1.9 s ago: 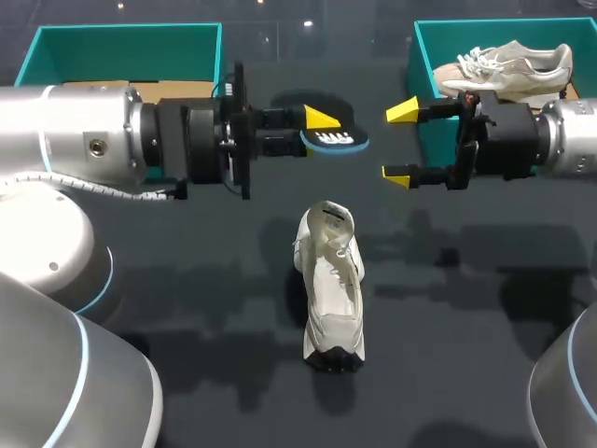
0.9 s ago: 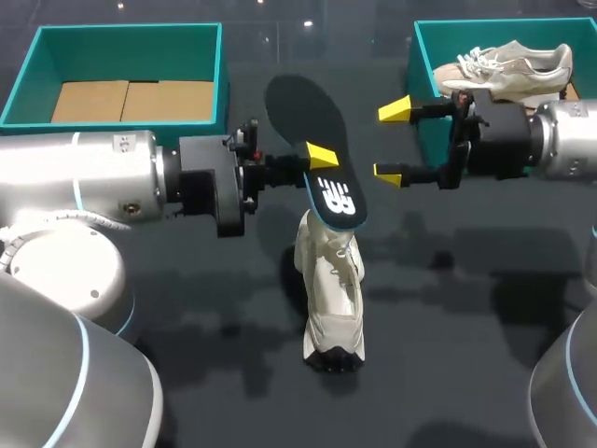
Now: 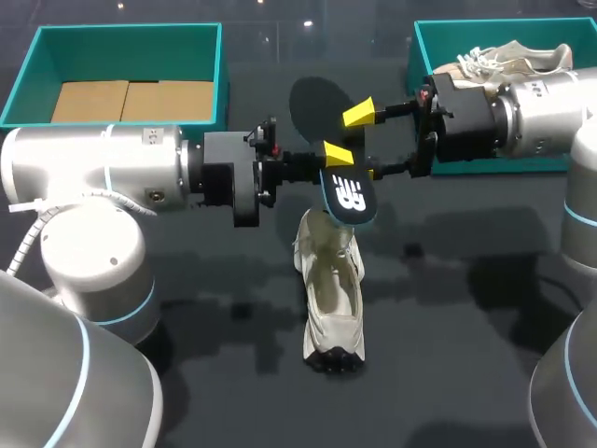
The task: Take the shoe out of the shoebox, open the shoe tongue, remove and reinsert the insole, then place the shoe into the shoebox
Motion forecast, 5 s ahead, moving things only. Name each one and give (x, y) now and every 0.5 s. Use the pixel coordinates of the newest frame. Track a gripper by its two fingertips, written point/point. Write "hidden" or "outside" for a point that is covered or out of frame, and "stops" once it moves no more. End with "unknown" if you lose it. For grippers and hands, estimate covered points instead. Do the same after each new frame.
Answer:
black and blue insole: (334, 150) (342, 154) (346, 154) (349, 153) (351, 152) (352, 162) (349, 176) (343, 194) (340, 201) stops
robot's left gripper: (352, 162)/(352, 164) (360, 164)/(359, 167) (366, 163)/(366, 165) (369, 163)/(368, 166) (370, 165)/(369, 167) (355, 138)/(351, 168) (311, 116)/(291, 157) (295, 86)/(270, 134) (304, 71)/(262, 112) (323, 39)/(273, 78) (344, 58)/(282, 80)
robot's right gripper: (343, 121)/(345, 164) (338, 132)/(338, 161) (339, 134)/(338, 151) (340, 136)/(339, 144) (340, 139)/(340, 141) (340, 146)/(340, 149) (336, 165)/(336, 167) (332, 176)/(332, 179) (328, 187)/(327, 190) stops

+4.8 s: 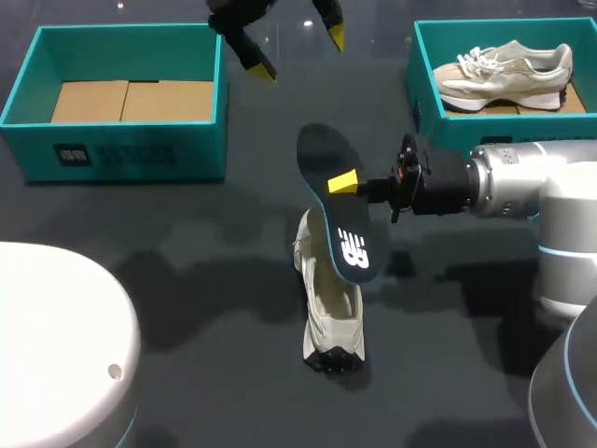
black and blue insole: (340, 203) (340, 203) (340, 203) (340, 203) (340, 203) (340, 203) (340, 203) (340, 203) (338, 203) (326, 207) (325, 205)
robot's left gripper: (337, 49)/(278, 77) (359, 60)/(294, 73) (372, 78)/(306, 82) (349, 70)/(284, 78) (310, 88)/(249, 112) (302, 84)/(252, 121) (295, 107)/(257, 148) (285, 131)/(259, 171) (277, 152)/(263, 192) (289, 156)/(283, 195) (313, 152)/(306, 191)
robot's right gripper: (328, 187)/(328, 189) (327, 187)/(327, 189) (328, 187)/(327, 189) (328, 187)/(328, 189) (328, 187)/(327, 189) (327, 186)/(327, 189) (327, 187)/(327, 189) (327, 187)/(327, 189) (326, 187)/(326, 189) (315, 191)/(315, 194) (313, 188)/(313, 190)

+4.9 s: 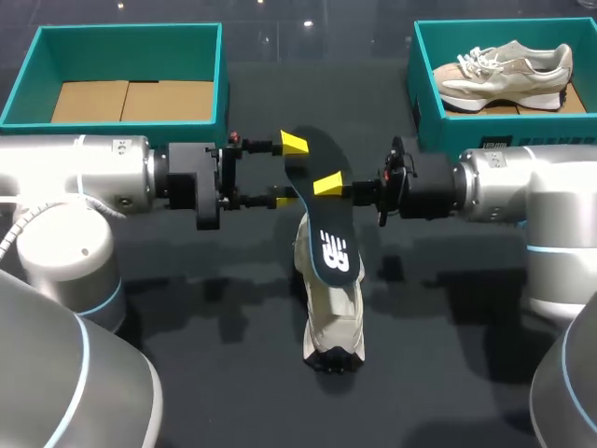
black and blue insole: (325, 205) (325, 206) (325, 206) (325, 206) (325, 207) (319, 210) (305, 217) (285, 229) (281, 244) (271, 253) (263, 267)
robot's left gripper: (308, 151)/(301, 192) (324, 163)/(319, 187) (325, 169)/(322, 183) (326, 171)/(324, 180) (329, 174)/(327, 181) (327, 176)/(326, 179) (308, 183)/(308, 185) (295, 207)/(294, 210) (294, 212)/(293, 215) (292, 227)/(291, 229) (297, 252)/(296, 255)
robot's right gripper: (313, 188)/(313, 191) (314, 189)/(314, 192) (315, 189)/(314, 191) (315, 189)/(315, 192) (315, 190)/(314, 192) (321, 185)/(319, 197) (360, 177)/(351, 212) (364, 196)/(366, 222) (365, 208)/(376, 223) (372, 230)/(389, 226) (388, 262)/(398, 240)

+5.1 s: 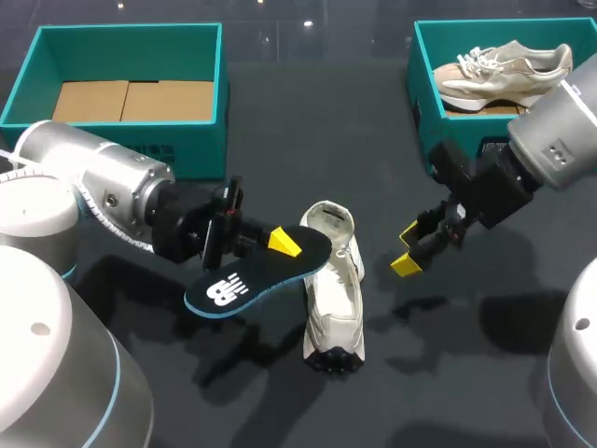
black and blue insole: (261, 270) (271, 272) (293, 285) (287, 274) (287, 270) (294, 269) (300, 273) (303, 274) (305, 269) (316, 273) (324, 277)
robot's left gripper: (297, 258)/(296, 261) (309, 264)/(308, 268) (328, 280)/(327, 284) (316, 279)/(315, 283) (319, 280)/(319, 284) (317, 283)/(317, 286) (319, 288)/(319, 291) (325, 290)/(325, 293) (326, 285)/(326, 289) (335, 289)/(334, 292) (341, 291)/(340, 294)
robot's right gripper: (396, 272)/(404, 244) (407, 286)/(411, 251) (406, 305)/(410, 266) (396, 325)/(399, 280) (392, 323)/(394, 280) (389, 334)/(391, 289) (390, 337)/(392, 292) (384, 340)/(387, 294) (376, 334)/(378, 289) (370, 334)/(372, 290) (369, 334)/(372, 290)

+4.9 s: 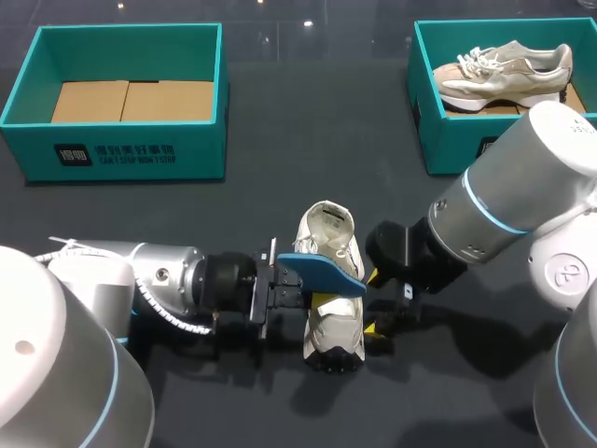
black and blue insole: (323, 277) (328, 277) (331, 278) (331, 280) (332, 281) (333, 286) (333, 292) (333, 293) (334, 293) (331, 286) (330, 279)

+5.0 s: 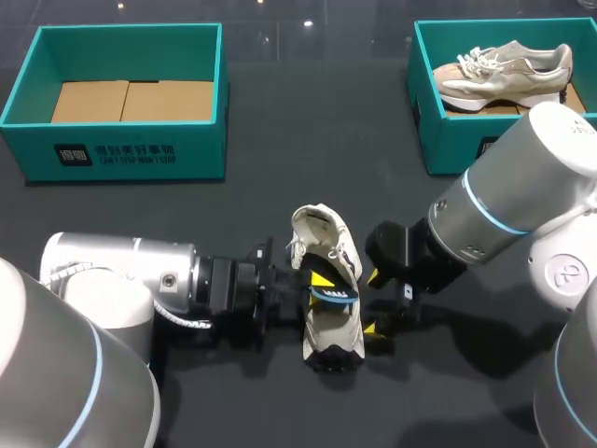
black and blue insole: (330, 279) (334, 283) (334, 278) (332, 273) (334, 274) (333, 276) (331, 272) stops
robot's left gripper: (333, 289)/(332, 292) (338, 284)/(337, 300) (342, 300)/(341, 303) (335, 292)/(335, 295) (340, 288)/(340, 296) (342, 294)/(342, 302) (334, 297)/(334, 300) (337, 288)/(336, 294) (339, 297)/(338, 308) (334, 295)/(334, 298) (342, 287)/(341, 303)

